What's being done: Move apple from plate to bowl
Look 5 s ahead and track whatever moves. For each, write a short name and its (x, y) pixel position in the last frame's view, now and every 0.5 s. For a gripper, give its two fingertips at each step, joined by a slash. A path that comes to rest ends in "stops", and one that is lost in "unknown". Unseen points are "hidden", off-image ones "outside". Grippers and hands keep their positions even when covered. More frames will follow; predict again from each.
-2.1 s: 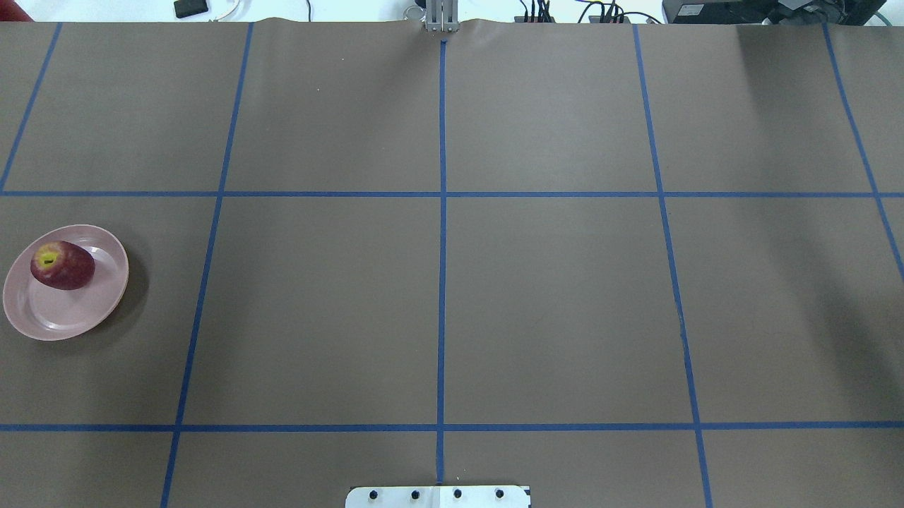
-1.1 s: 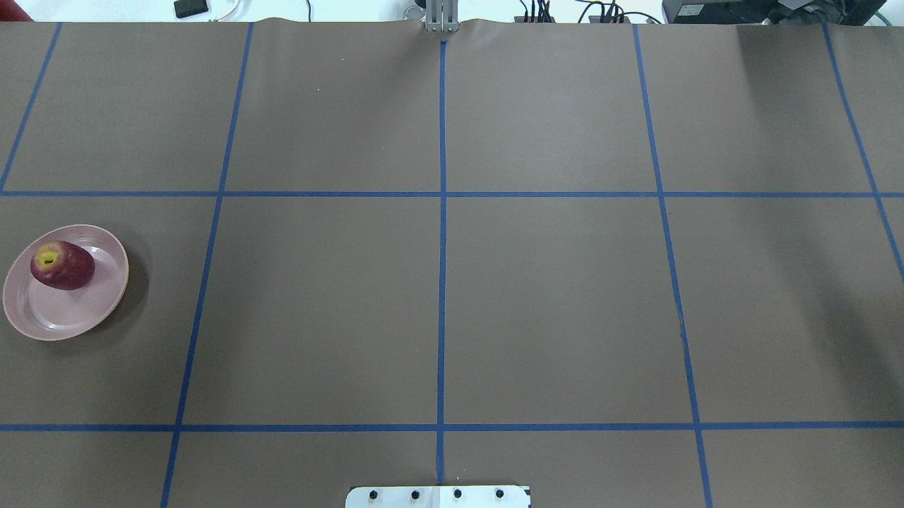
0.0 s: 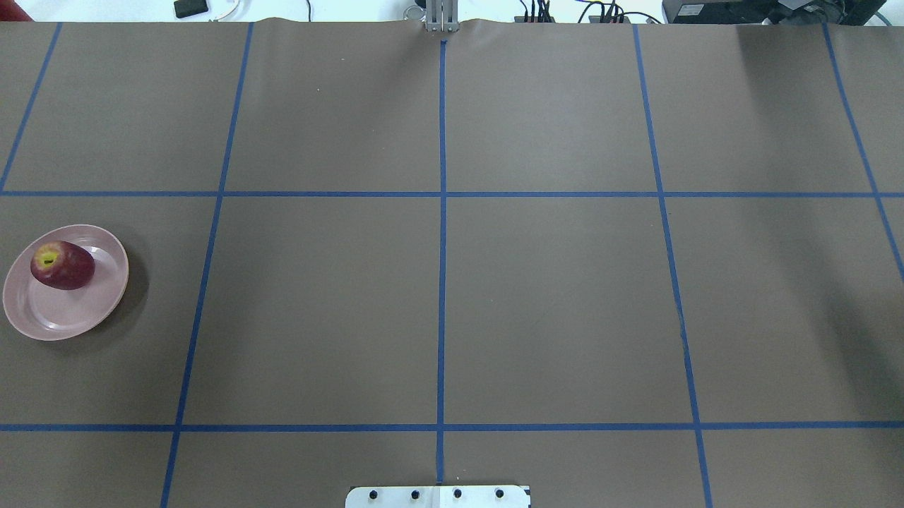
small pink bowl: hidden hidden hidden hidden hidden hidden hidden hidden (903, 250) (835, 177) (666, 146)
robot's right gripper: outside outside outside outside outside outside outside outside outside (861, 183)/(863, 184) (685, 166)/(687, 166)

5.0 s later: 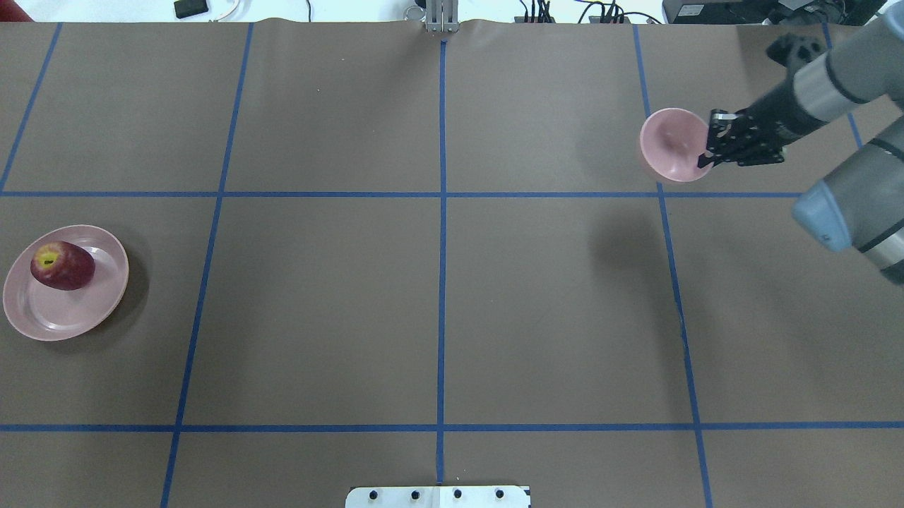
small pink bowl: (675, 145) (522, 166) (461, 181) (455, 192) (448, 202) (442, 212) stops
robot's left gripper: outside outside outside outside outside outside outside outside/(38, 249) (12, 267)/(70, 263) (28, 264)/(85, 261) (40, 264)/(93, 261)
robot's right gripper: (696, 165)/(698, 166) (543, 189)/(545, 191) (493, 199)/(495, 200) (481, 209)/(483, 210) (472, 225)/(474, 226) (459, 221)/(478, 229) (476, 197)/(525, 221) (569, 203)/(618, 224) (596, 211)/(646, 232) stops

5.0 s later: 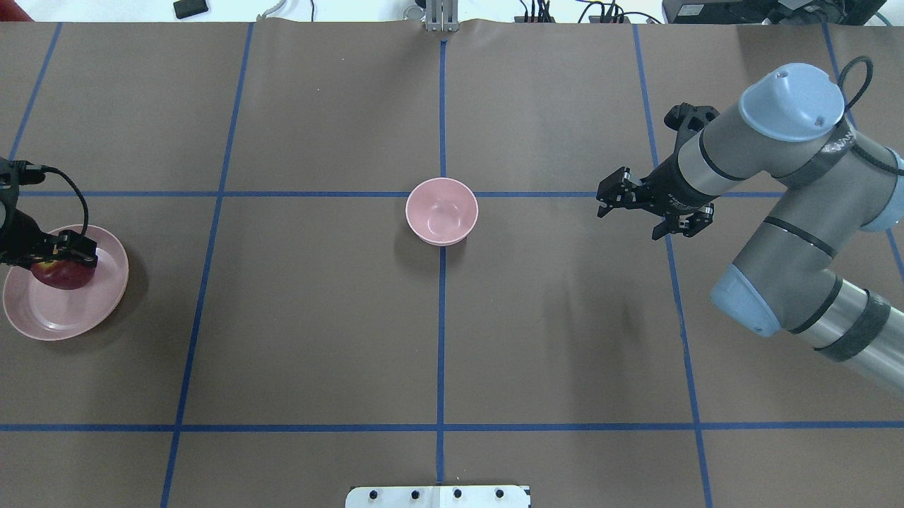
red apple: (62, 265) (69, 263) (130, 230) (296, 196) (414, 175) (447, 186) (448, 197) (446, 203) (439, 212) stops
robot's left gripper: (39, 264)/(93, 261) (52, 264)/(98, 260) (114, 232)/(162, 223) (284, 197)/(332, 181) (393, 182)/(438, 166) (421, 191)/(464, 179) (422, 201)/(464, 190) (420, 204)/(462, 193) (419, 203)/(468, 190) (408, 190)/(460, 176) (246, 191)/(309, 189)
robot's right gripper: (601, 214)/(651, 234) (599, 213)/(649, 234) (602, 212)/(652, 233) (660, 213)/(712, 230) (773, 218)/(826, 228) (815, 222)/(867, 227) (814, 221)/(866, 225) (812, 219)/(864, 224) (811, 218)/(864, 223) (809, 215)/(862, 220) (818, 208)/(871, 214)

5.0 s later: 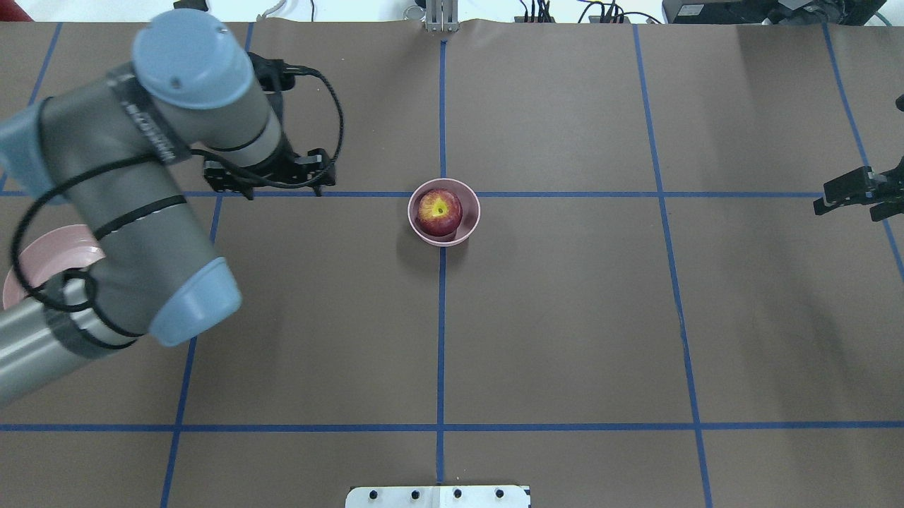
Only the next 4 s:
robot's left gripper: (256, 192)/(318, 189) (68, 169)/(135, 178) outside/(16, 167) outside outside outside outside outside outside
robot's right gripper: (817, 209)/(870, 215) (848, 190)/(901, 196) (893, 175)/outside (903, 178)/outside outside (898, 176)/outside (898, 178)/outside outside outside

